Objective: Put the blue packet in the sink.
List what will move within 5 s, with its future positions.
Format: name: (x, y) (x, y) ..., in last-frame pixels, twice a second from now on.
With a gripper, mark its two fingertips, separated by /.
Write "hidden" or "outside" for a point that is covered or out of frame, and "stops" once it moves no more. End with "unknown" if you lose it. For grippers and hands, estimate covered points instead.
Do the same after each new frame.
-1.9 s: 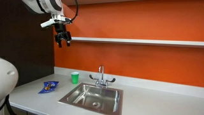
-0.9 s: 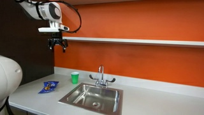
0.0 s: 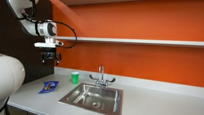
blue snack packet: (49, 87) (49, 87) (49, 87) (49, 87) (49, 87) (49, 87) (49, 87) (49, 87) (50, 86) (53, 82) (56, 79)
gripper: (57, 65)/(46, 65) (55, 71)/(44, 71) (55, 78)/(45, 78) (54, 82)/(43, 82) (52, 84)/(41, 84) (51, 85)/(40, 85) (53, 87)/(42, 87) (52, 88)/(45, 88) (50, 87)/(49, 87) (52, 85)/(52, 85) (56, 80)/(56, 80)

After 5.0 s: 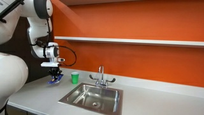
blue snack packet: (56, 79) (64, 77) (73, 78) (81, 80) (85, 86) (88, 92) (89, 98) (89, 102) (90, 102) stops
gripper: (56, 80)/(56, 80) (64, 77)/(64, 77) (74, 77)/(73, 77) (82, 80)/(82, 80) (88, 85)/(88, 85) (88, 94)/(88, 94) (87, 101)/(87, 101) (87, 105)/(86, 105) (88, 106)/(86, 105) (91, 97)/(86, 96) (90, 89)/(83, 87)

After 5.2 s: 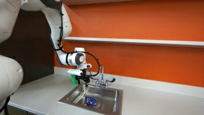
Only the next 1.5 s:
gripper: (87, 87)/(80, 85) (84, 84)/(76, 83) (77, 82)/(69, 82) (76, 81)/(66, 80)

